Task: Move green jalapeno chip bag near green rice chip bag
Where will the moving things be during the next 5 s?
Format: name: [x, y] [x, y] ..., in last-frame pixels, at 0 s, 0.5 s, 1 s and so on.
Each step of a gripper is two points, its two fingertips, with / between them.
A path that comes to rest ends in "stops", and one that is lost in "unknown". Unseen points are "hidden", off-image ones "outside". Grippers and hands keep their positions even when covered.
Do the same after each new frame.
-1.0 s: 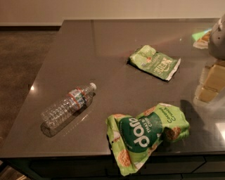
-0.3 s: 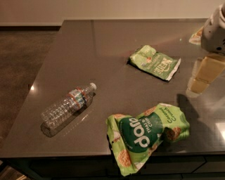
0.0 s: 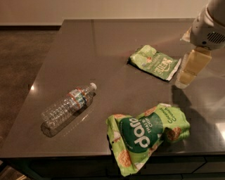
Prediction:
robot gripper with tan fingers: [180, 87]/[178, 77] [168, 76]/[166, 68] [159, 69]/[158, 61] [151, 65]/[152, 57] [146, 64]/[147, 55] [141, 64]/[144, 54] [140, 65]/[143, 53] [142, 61]/[143, 56] [143, 59]/[144, 56] [144, 56]/[144, 53] [146, 53]/[145, 50]

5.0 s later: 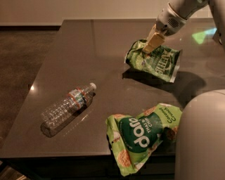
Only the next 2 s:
green Kettle jalapeno chip bag: [154, 61] [154, 65] [155, 73] [158, 82] [158, 86]
robot gripper with tan fingers: [146, 53]/[145, 50] [146, 57]/[144, 54] [147, 65]/[145, 62] [147, 75]/[145, 71] [146, 82]/[144, 77]

